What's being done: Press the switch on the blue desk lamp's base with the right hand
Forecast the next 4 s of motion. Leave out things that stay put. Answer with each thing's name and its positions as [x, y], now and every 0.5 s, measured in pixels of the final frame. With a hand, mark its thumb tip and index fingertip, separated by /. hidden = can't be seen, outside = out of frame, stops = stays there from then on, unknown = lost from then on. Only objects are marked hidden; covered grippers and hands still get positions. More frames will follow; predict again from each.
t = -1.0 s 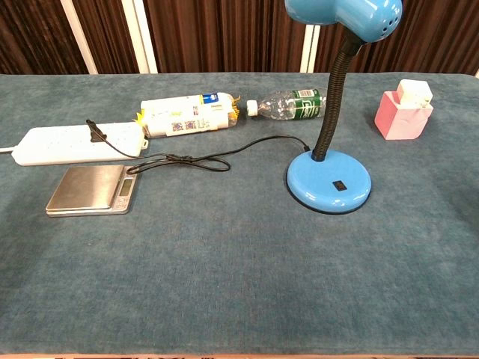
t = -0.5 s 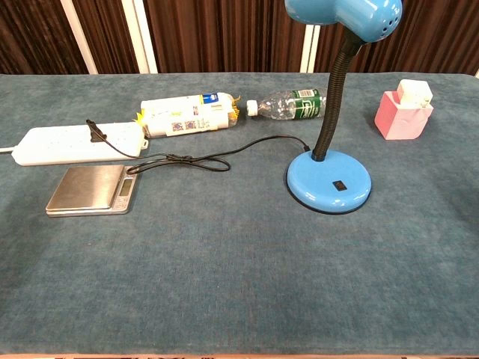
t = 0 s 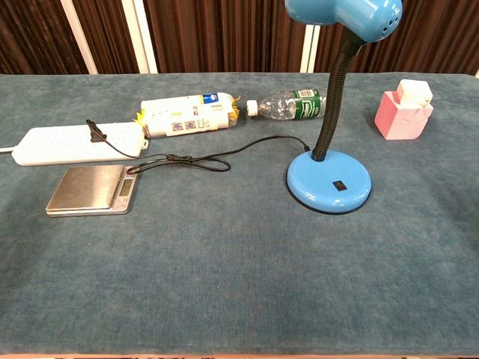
right robot hand: outside outside [436, 212]/[397, 144] [399, 223]/[361, 165] [381, 232]/[341, 176] [378, 239]/[335, 184] [381, 245]/[336, 186] [394, 229]/[351, 168] [405, 198]/[367, 136]

